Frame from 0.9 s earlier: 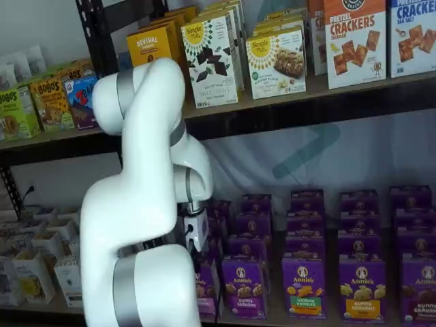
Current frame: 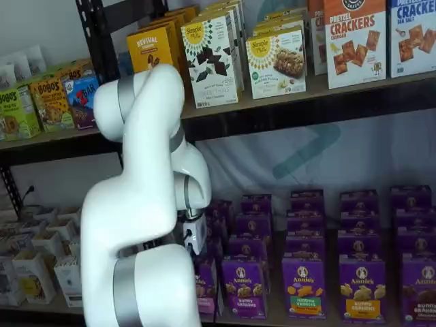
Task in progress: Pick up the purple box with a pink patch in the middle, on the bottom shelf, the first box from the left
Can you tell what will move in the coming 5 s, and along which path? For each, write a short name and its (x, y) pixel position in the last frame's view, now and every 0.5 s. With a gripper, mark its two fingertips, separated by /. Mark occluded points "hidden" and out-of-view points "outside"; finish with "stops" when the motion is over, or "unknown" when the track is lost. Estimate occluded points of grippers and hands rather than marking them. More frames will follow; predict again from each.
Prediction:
gripper: (195, 272)/(203, 251) (196, 273)/(204, 252) (198, 274)/(205, 254) (200, 277)/(207, 257) (200, 281)/(207, 261) (200, 283)/(207, 263) (201, 282)/(207, 265) (201, 282)/(207, 267) (202, 282)/(206, 270) stops

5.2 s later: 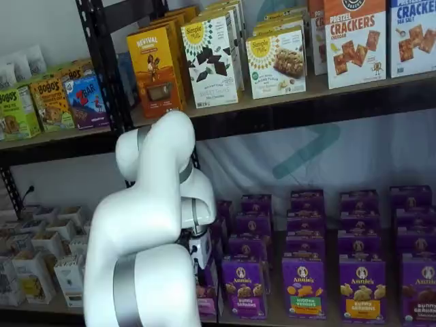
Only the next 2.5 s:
gripper: (202, 282)/(206, 271) (203, 281)/(206, 273) (204, 282)/(206, 274) (201, 283)/(204, 275) (200, 278)/(203, 269) (203, 271)/(206, 262)

